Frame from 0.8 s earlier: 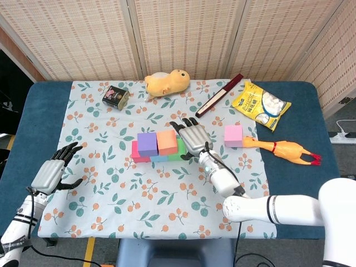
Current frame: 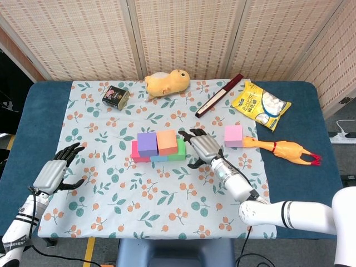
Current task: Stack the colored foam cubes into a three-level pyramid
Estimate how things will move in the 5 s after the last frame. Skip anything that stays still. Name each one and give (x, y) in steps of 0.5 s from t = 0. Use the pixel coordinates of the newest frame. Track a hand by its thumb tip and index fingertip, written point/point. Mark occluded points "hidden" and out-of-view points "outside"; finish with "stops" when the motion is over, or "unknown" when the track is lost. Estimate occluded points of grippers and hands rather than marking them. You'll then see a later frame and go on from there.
pink foam cube: (234, 136) (234, 136) (234, 136) (234, 136) (234, 136) (234, 136) (234, 136) (234, 136) (221, 136) (189, 132) (169, 134)
right robot hand: (188, 165)/(179, 132) (184, 167)/(174, 135) (182, 169)/(171, 136) (181, 169)/(171, 137) (188, 165)/(178, 131) (213, 149)/(207, 115) (228, 145)/(225, 113) (234, 145)/(231, 119) (222, 144)/(219, 122) (192, 142)/(186, 117) (171, 144)/(166, 119)

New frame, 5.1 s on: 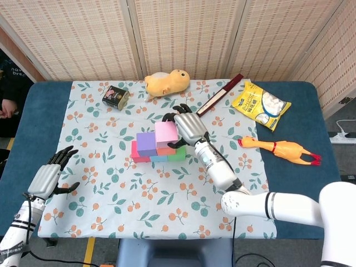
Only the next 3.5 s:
pink foam cube: (166, 135) (159, 135) (156, 136) stops
left robot hand: (78, 182)/(78, 151) (78, 182)/(77, 150) (78, 182)/(77, 150) (77, 182)/(76, 150) (77, 182)/(75, 150) (76, 182)/(75, 150) (76, 182)/(74, 150) (66, 179)/(62, 147)
right robot hand: (168, 144)/(163, 120) (161, 145)/(156, 121) (158, 145)/(153, 121) (156, 145)/(151, 121) (156, 145)/(152, 122) (156, 146)/(151, 119) (157, 146)/(150, 112) (169, 142)/(162, 104)

